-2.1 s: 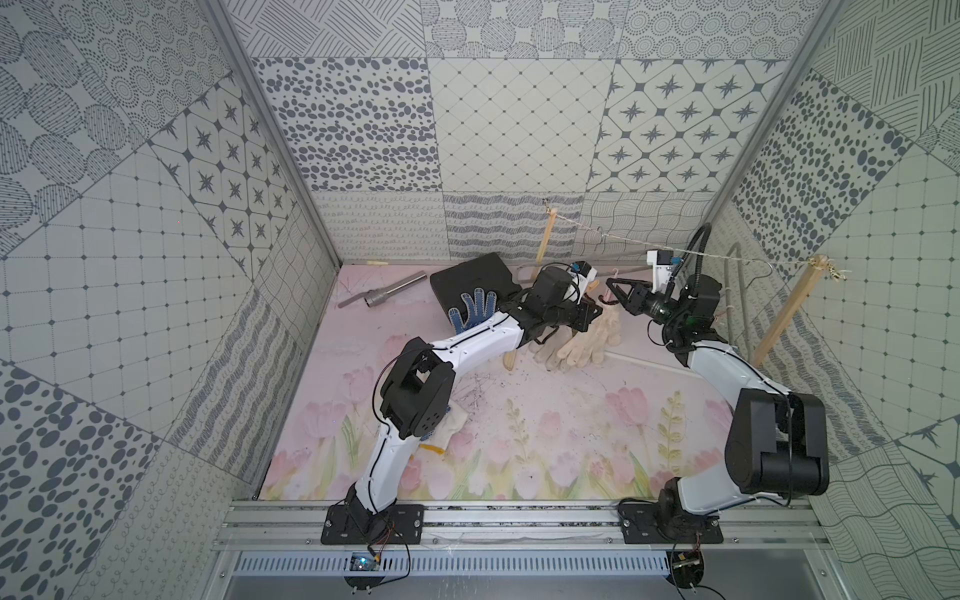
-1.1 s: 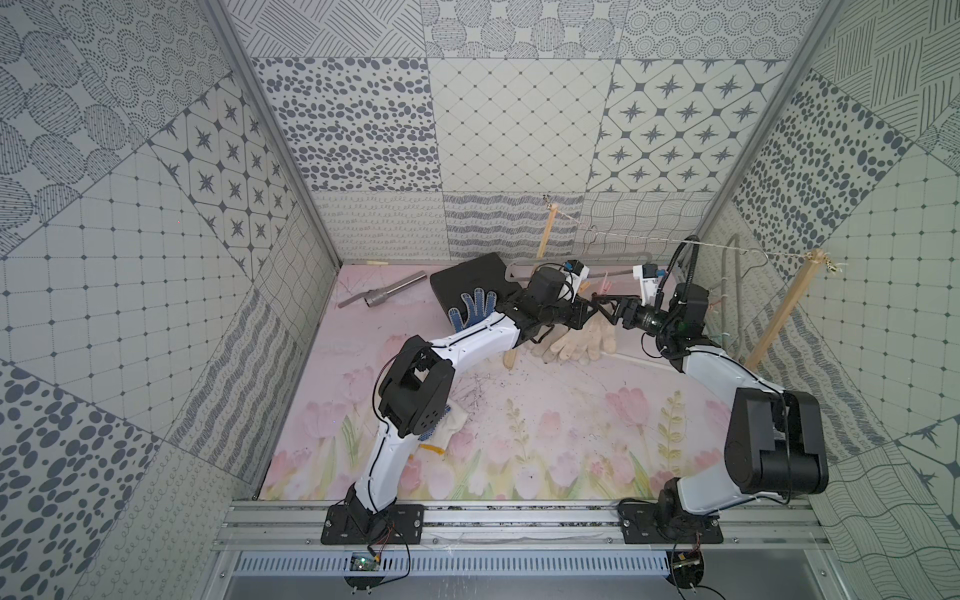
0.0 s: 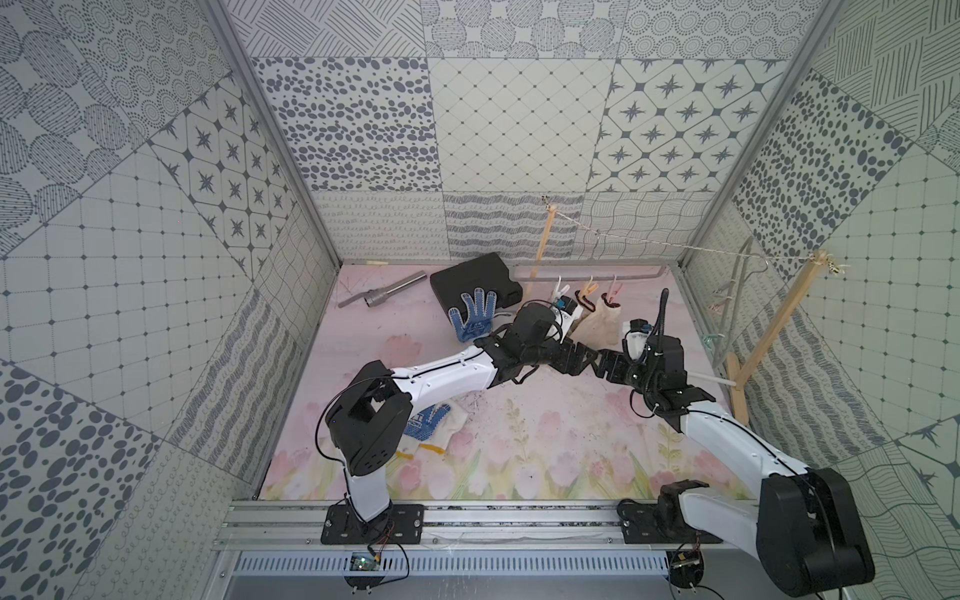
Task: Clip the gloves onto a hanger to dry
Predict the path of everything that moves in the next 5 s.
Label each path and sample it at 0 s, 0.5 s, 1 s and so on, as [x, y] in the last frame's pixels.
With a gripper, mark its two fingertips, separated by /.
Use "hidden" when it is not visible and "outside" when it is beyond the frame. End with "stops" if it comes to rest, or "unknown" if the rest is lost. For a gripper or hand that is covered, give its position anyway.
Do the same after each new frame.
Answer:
blue-palmed glove with yellow cuff: [432, 424] [432, 424] [432, 424] [432, 424] [432, 424] [432, 424] [438, 408] [461, 396] [500, 378] [547, 343] [567, 342]
white glove with yellow cuff: hidden [408, 432] [408, 432] [408, 432] [408, 432] [408, 432] [425, 423] [460, 416] [478, 412] stops
left gripper: [595, 352]/[588, 361] [555, 365]/[548, 376] [497, 395]/[489, 405] [452, 427]/[441, 432] [437, 440]/[421, 445] [432, 441]/[422, 446] [449, 408]/[442, 413] [475, 396]/[468, 400] [508, 374]/[503, 379] [547, 333]/[545, 339] [571, 327]/[569, 333]
right gripper: [594, 354]/[591, 367] [555, 385]/[564, 401] [526, 402]/[540, 416] [515, 407]/[531, 419] [514, 408]/[529, 420] [513, 405]/[530, 418] [519, 409]/[535, 424] [525, 406]/[542, 422] [537, 407]/[554, 424] [558, 405]/[573, 427] [546, 382]/[561, 411]

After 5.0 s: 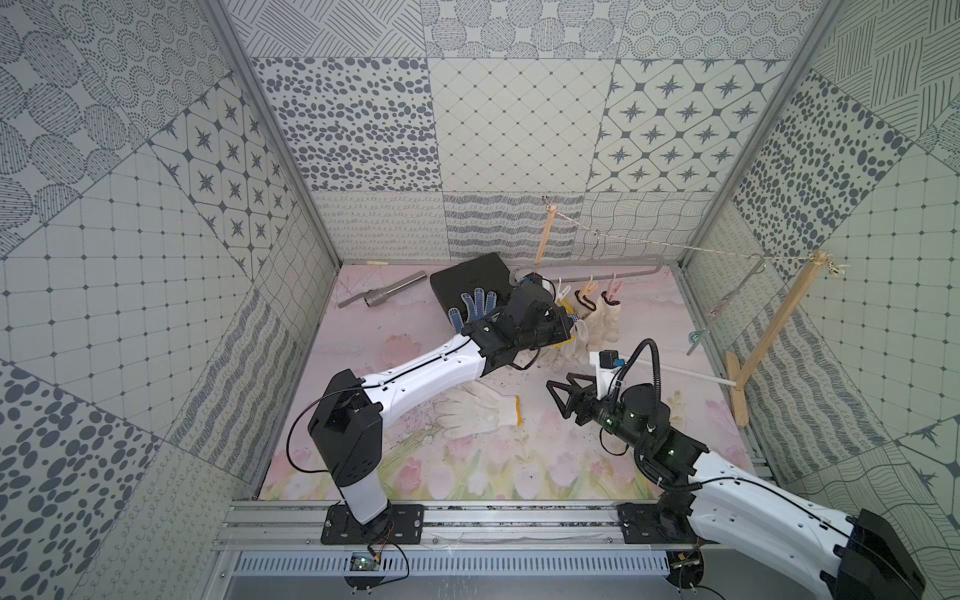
blue-palmed glove with yellow cuff: [567, 342] [573, 343] [583, 345] [610, 361] [636, 378] [651, 385] [660, 387] [667, 388] [674, 388] stops
left gripper: [571, 327]/[569, 333] [578, 328]/[574, 334] [581, 331]/[578, 339] [591, 336]/[584, 346] [601, 342]/[591, 354] [606, 341]/[603, 359] [609, 337]/[618, 364] [620, 333]/[637, 365] [643, 331]/[660, 363] [665, 329]/[682, 360] [684, 330]/[696, 352]
right gripper: [546, 382]/[561, 411] [559, 358]/[569, 387] [566, 346]/[570, 367] [598, 360]/[602, 377] [630, 374]/[634, 386] [656, 377]/[658, 386] [676, 372]/[678, 380] [692, 369]/[693, 376] [699, 368]/[700, 376] stops

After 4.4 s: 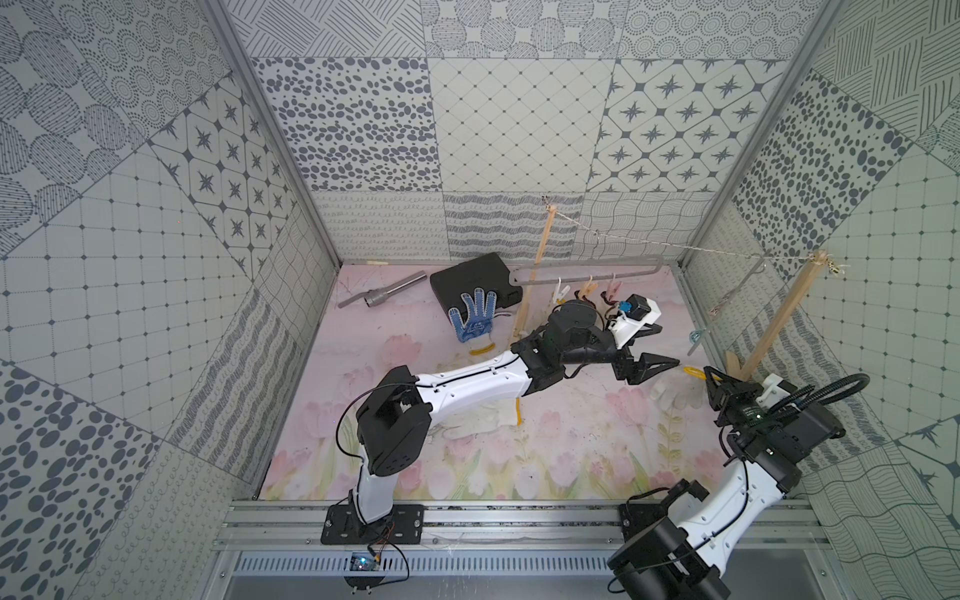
blue-palmed glove with yellow cuff: [679, 388] [679, 387] [678, 385] [677, 385] [673, 384] [672, 384] [672, 384] [670, 384] [648, 381] [638, 376] [639, 374]
grey hanger with teal and pink clips: [726, 300] [727, 299] [727, 298] [744, 310] [725, 299] [672, 291] [622, 285] stops
left gripper: [662, 328]/[679, 361] [680, 330]/[693, 353] [699, 331]/[706, 345] [691, 336]/[691, 342] [668, 332]/[667, 340] [626, 322]/[624, 331] [585, 314]/[583, 323] [570, 316]/[575, 330] [554, 328]/[569, 349] [537, 330]/[549, 357] [550, 321]/[562, 351]
right gripper: [705, 367]/[706, 375] [705, 367]/[706, 374] [705, 366]/[706, 374] [705, 364]/[706, 372] [704, 366]/[705, 373] [703, 366]/[705, 374] [703, 366]/[705, 374] [701, 366]/[702, 374] [677, 363]/[678, 371] [662, 355]/[665, 363] [665, 352]/[666, 360]

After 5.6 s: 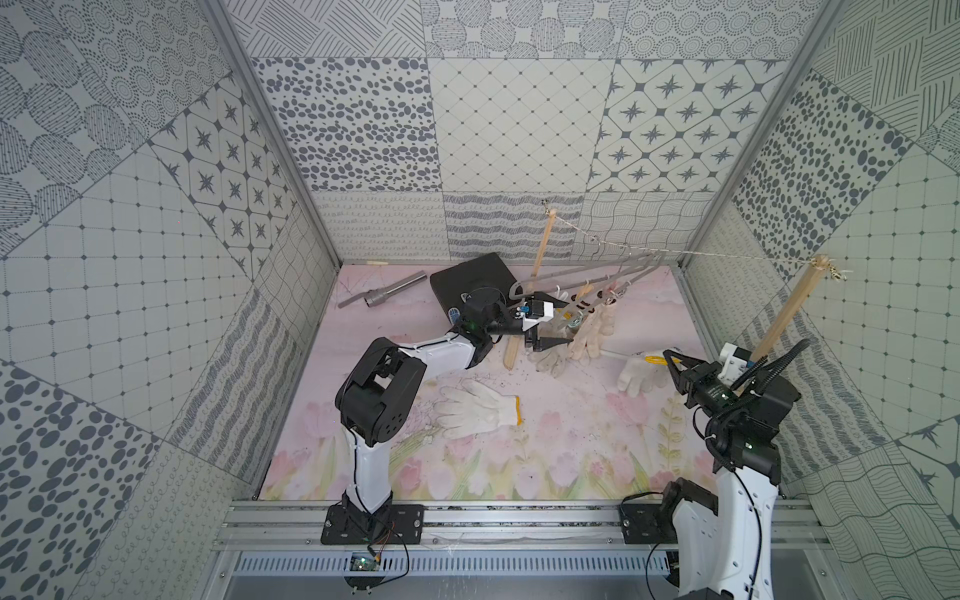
blue-palmed glove with yellow cuff: [639, 372] [639, 372] [638, 372] [635, 373] [631, 376] [629, 378] [626, 379] [623, 380] [613, 381] [604, 376] [605, 372]
grey hanger with teal and pink clips: [617, 283] [617, 285] [622, 289] [627, 297] stops
left gripper: [569, 304]/[570, 340] [577, 307]/[583, 344] [590, 316]/[595, 352] [602, 328]/[605, 355] [611, 334]/[613, 355] [614, 330]/[618, 357] [617, 331]/[619, 351] stops
right gripper: [665, 351]/[666, 358] [665, 351]/[666, 358] [663, 349]/[665, 357] [661, 351]/[662, 358] [658, 355]/[659, 362] [655, 357]/[656, 365] [651, 358]/[653, 365] [647, 358]/[649, 366] [636, 358]/[638, 366] [626, 354]/[629, 361] [626, 348]/[629, 356]

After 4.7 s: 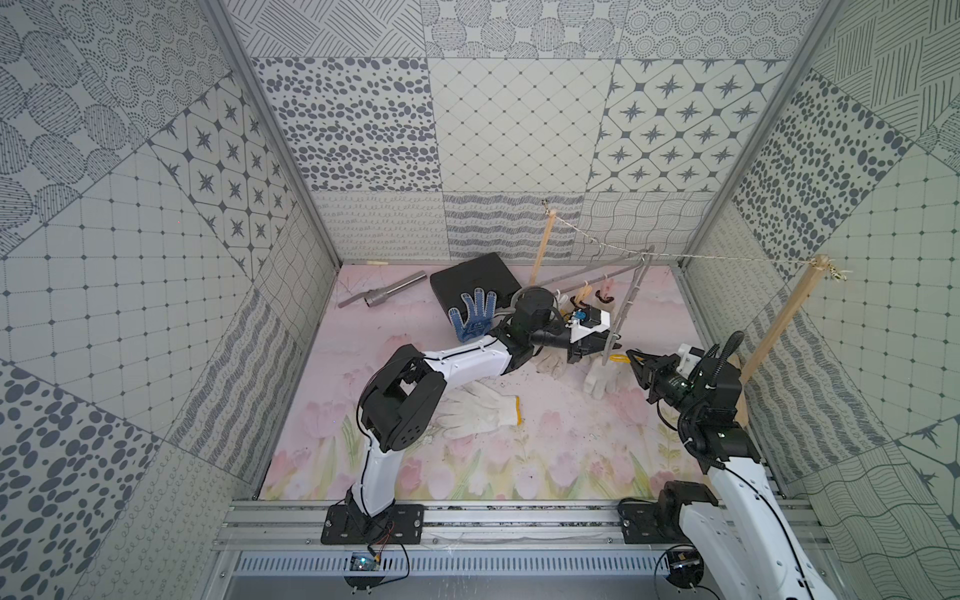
left gripper: [619, 336]/[621, 345] [619, 337]/[621, 346] [622, 340]/[622, 348] [625, 342]/[622, 349] [627, 343]/[624, 353] [625, 340]/[623, 359] [601, 340]/[605, 367] [545, 340]/[549, 360] [498, 339]/[489, 351] [486, 343]/[471, 349] [486, 349]/[479, 354]
right gripper: [626, 351]/[629, 358] [627, 346]/[630, 354] [628, 344]/[629, 353] [628, 342]/[629, 351] [631, 343]/[629, 354] [633, 345]/[634, 364] [624, 357]/[633, 379] [598, 379]/[608, 399] [574, 394]/[586, 414] [582, 391]/[591, 412] [573, 394]/[578, 415]

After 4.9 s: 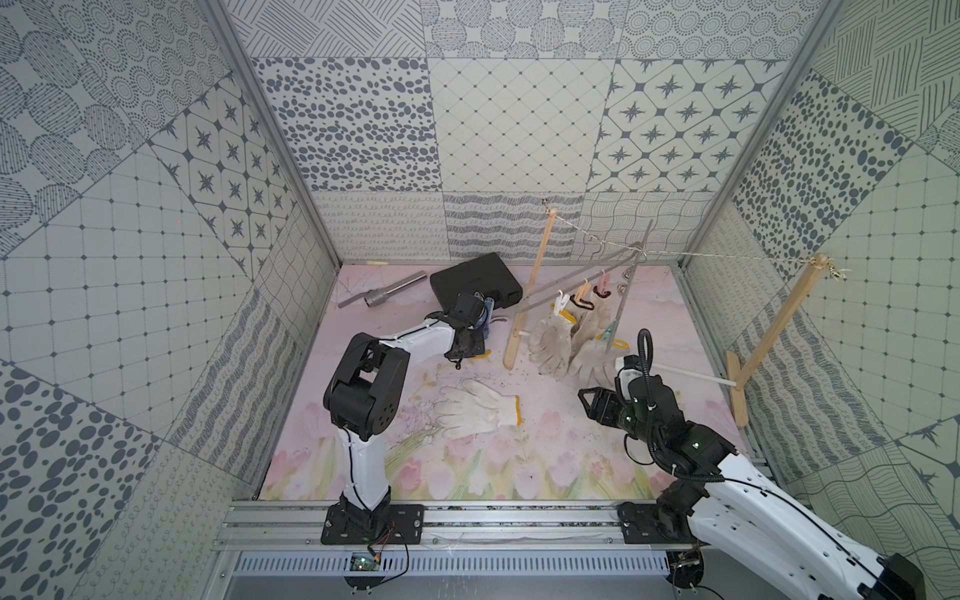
blue-palmed glove with yellow cuff: [477, 325] [493, 349] [512, 373] [528, 393] [538, 402] [538, 402] [538, 403] [538, 403] [540, 403] [540, 405] [560, 403]
left gripper: [483, 348]/[475, 352] [497, 352]/[493, 357] [514, 367]/[511, 371] [533, 386]/[530, 391] [538, 394]/[535, 399] [538, 394]/[535, 399] [538, 394]/[535, 399] [538, 396]/[535, 400] [541, 395]/[538, 399] [542, 394]/[537, 399] [545, 387]/[538, 395]
right gripper: [579, 391]/[588, 412] [549, 405]/[540, 427] [540, 402]/[530, 424] [549, 396]/[541, 414] [564, 378]/[540, 426] [566, 379]/[542, 426] [557, 391]/[540, 429] [549, 391]/[545, 419] [547, 393]/[548, 412] [547, 399]/[548, 409] [569, 392]/[567, 399]

